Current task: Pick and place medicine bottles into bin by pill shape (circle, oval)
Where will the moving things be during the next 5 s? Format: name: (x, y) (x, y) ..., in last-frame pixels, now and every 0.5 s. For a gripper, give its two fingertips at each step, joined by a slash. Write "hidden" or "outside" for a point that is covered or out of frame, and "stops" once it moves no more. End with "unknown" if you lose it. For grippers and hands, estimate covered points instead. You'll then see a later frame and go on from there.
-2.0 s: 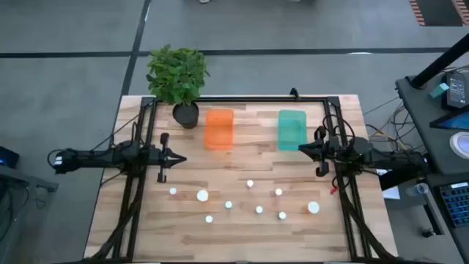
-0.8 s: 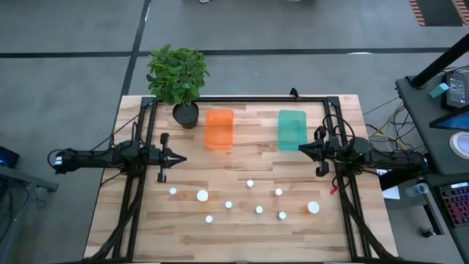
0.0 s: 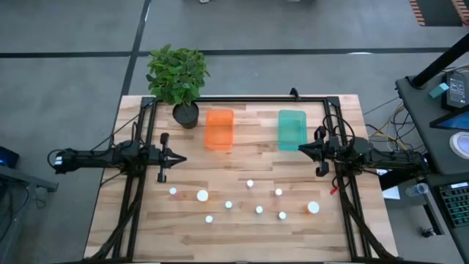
robot's left gripper: (186, 161)/(186, 161) (186, 161)/(186, 161) (186, 161)/(186, 161) (186, 161)/(186, 161) (181, 150)/(181, 150) (162, 142)/(162, 142) (158, 136)/(158, 136) stops
robot's right gripper: (296, 150)/(296, 149) (296, 150)/(296, 149) (296, 150)/(296, 149) (296, 150)/(296, 149) (296, 149)/(296, 148) (296, 149)/(296, 148) (299, 143)/(299, 142) (293, 137)/(293, 136) (271, 145)/(272, 144) (255, 156)/(255, 155) (250, 169)/(250, 168)

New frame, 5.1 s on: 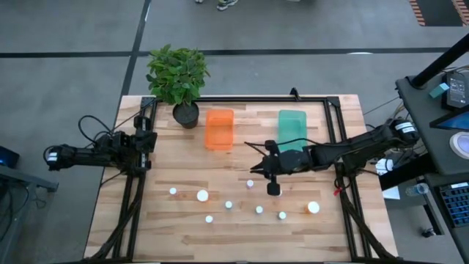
robot's right gripper: (251, 171)/(251, 170) (252, 183)/(252, 181) (251, 188)/(251, 186) (250, 190)/(250, 179) (250, 191)/(250, 177) (247, 190)/(248, 178) (248, 189)/(248, 177) stops

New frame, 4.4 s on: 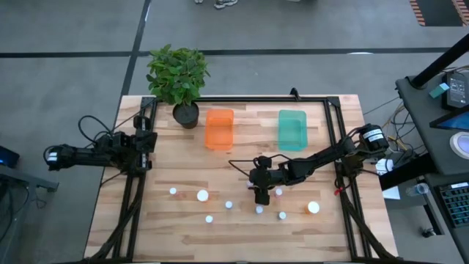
robot's right gripper: (248, 188)/(249, 178) (248, 186)/(248, 179) (246, 185)/(247, 179) (246, 182)/(246, 176) (253, 146)/(255, 141) (279, 117)/(283, 113) (286, 117)/(290, 114) (285, 118)/(290, 115) (283, 120)/(287, 117) stops

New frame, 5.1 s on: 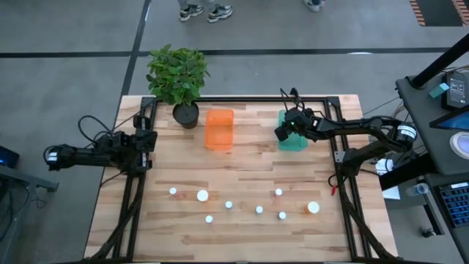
robot's left gripper: (161, 135)/(161, 135) (163, 135)/(163, 135) (171, 138)/(171, 138) (178, 136)/(178, 136) (199, 152)/(199, 152) (233, 172)/(233, 172) (228, 206)/(228, 206) (200, 200)/(200, 200) (204, 194)/(208, 196) (198, 187)/(210, 193) (201, 189)/(213, 195)
robot's right gripper: (281, 121)/(288, 117) (281, 115)/(288, 109) (284, 135)/(286, 126) (290, 146)/(292, 136) (302, 149)/(302, 138) (309, 151)/(309, 140) stops

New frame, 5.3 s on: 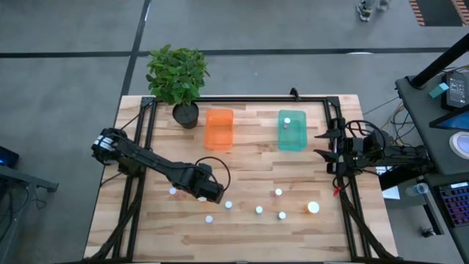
orange pill bottle with white cap: (203, 196) (203, 196) (203, 196) (203, 196) (203, 196) hidden (223, 180) (255, 177) (254, 197) (253, 166) (237, 147)
robot's left gripper: (199, 190)/(212, 196) (198, 194)/(210, 199) (197, 193)/(209, 199) (199, 194)/(210, 199) (200, 194)/(209, 198) (202, 194)/(210, 198) (219, 177)/(226, 183) (250, 172)/(251, 184) (249, 187)/(244, 202) (246, 161)/(250, 171) (234, 143)/(239, 148)

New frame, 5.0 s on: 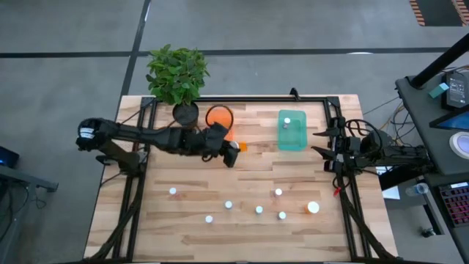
orange pill bottle with white cap: (237, 147) (219, 136) stops
robot's left gripper: (234, 143)/(239, 148) (216, 128)/(223, 132) (216, 128)/(223, 132) (215, 127)/(223, 130) (215, 128)/(223, 131) (216, 131)/(224, 134) (216, 130)/(226, 134) (216, 126)/(226, 131) (224, 136)/(229, 147) (242, 174)/(238, 191) (241, 155)/(241, 172)
robot's right gripper: (305, 148)/(306, 137) (305, 148)/(306, 137) (305, 148)/(305, 137) (304, 147)/(305, 136) (304, 147)/(305, 136) (304, 147)/(305, 136) (304, 147)/(305, 136) (304, 147)/(305, 136) (302, 147)/(302, 137) (293, 159)/(290, 151) (286, 176)/(284, 169)

